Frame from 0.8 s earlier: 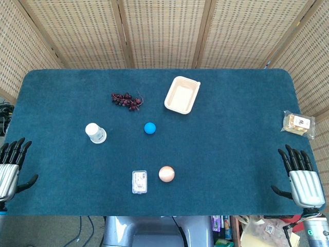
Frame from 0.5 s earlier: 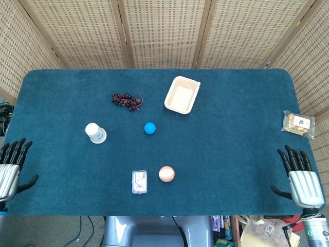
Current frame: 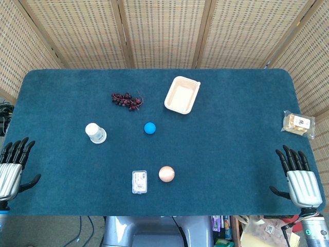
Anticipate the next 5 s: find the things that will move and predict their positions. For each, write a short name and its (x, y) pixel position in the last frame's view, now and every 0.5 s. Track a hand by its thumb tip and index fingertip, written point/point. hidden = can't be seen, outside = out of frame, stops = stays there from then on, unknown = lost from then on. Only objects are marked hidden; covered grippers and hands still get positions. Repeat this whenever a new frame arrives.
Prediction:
white paper cup: (96, 133) (96, 133) (96, 133) (96, 133) (96, 133) (96, 133) (96, 133) (96, 133) (97, 132) (93, 125) (83, 118)
left robot hand: (40, 175)/(34, 142) (42, 171)/(37, 137) (53, 154)/(52, 127) (65, 142)/(67, 119) (79, 139)/(81, 116) (85, 138)/(89, 115) (87, 139)/(92, 117) (88, 140)/(92, 121) (89, 138)/(93, 121) (84, 133)/(88, 114) (73, 127)/(77, 107)

